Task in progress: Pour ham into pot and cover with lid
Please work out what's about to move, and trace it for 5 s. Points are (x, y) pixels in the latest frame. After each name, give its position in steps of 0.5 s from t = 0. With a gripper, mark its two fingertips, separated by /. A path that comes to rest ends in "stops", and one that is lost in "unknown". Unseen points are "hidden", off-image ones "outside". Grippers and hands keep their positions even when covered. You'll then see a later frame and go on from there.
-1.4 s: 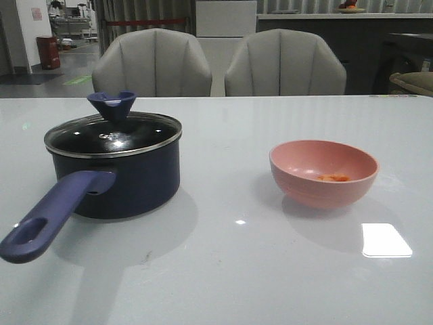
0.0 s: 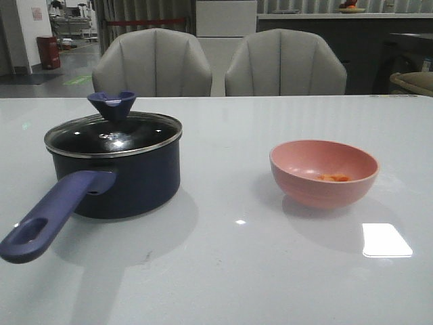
glass lid with blue knob: (113, 130) (113, 130) (113, 130) (113, 130) (113, 130) (113, 130) (113, 130) (113, 130) (113, 130) (112, 130) (71, 85)
left gripper: outside outside outside outside outside (10, 39)/(74, 34) (82, 62)/(145, 64) (84, 92)/(153, 95) (84, 111)/(146, 113) (85, 112)/(141, 112) (42, 64)/(99, 65)

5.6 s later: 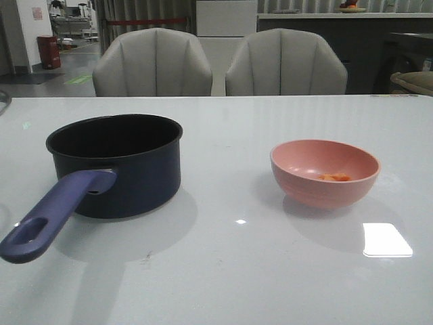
glass lid with blue knob: (3, 102) (2, 179) (3, 187) stops
pink bowl: (324, 173) (324, 173) (324, 173) (324, 173) (324, 173) (324, 173) (324, 173) (324, 173) (324, 173) (323, 170) (317, 153)
right gripper: outside outside outside outside outside outside outside outside outside (364, 142)/(400, 149) (348, 154)/(363, 160)

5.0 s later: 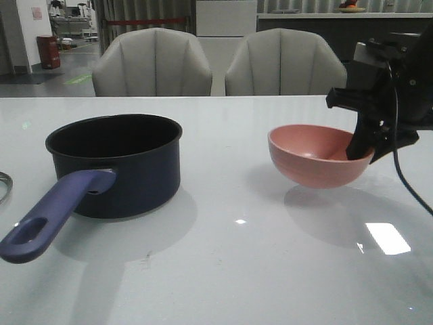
pink bowl: (321, 156) (174, 42) (122, 44) (101, 45) (102, 42) (111, 39) (119, 36) (194, 64) (288, 102) (342, 153) (335, 173)
ham slices: hidden (184, 46) (135, 57) (109, 78) hidden hidden hidden hidden hidden hidden hidden
right gripper: (352, 157)/(366, 163) (211, 44)/(226, 49) (160, 46)/(174, 50) (116, 45)/(131, 49) (109, 41)/(125, 46) (113, 36)/(129, 41) (118, 32)/(133, 37) (203, 59)/(218, 65) (310, 95)/(326, 100) (367, 145)/(384, 147) (356, 155)/(378, 158)

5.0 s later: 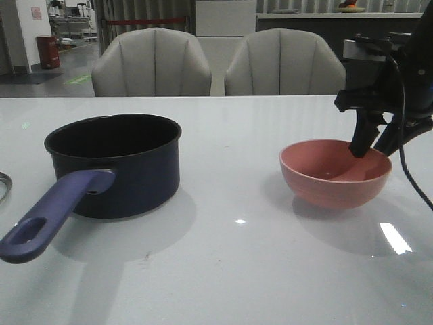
glass lid with blue knob: (3, 187) (3, 187) (3, 187) (3, 187) (3, 187) (3, 187) (3, 187) (3, 187) (3, 187) (3, 184) (3, 169)

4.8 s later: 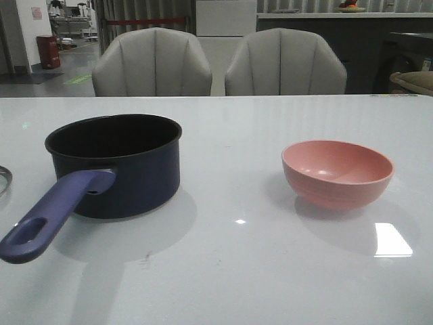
glass lid with blue knob: (3, 180) (4, 151) (61, 119) (96, 104) (99, 113) (102, 123) (104, 124) (110, 128) (115, 130) stops
left gripper: outside outside outside (71, 88)/(121, 91) (75, 99)/(125, 102) (80, 109)/(129, 112) (81, 109)/(130, 112) (88, 113)/(137, 116) (92, 117)/(143, 120) (89, 111)/(142, 115) outside

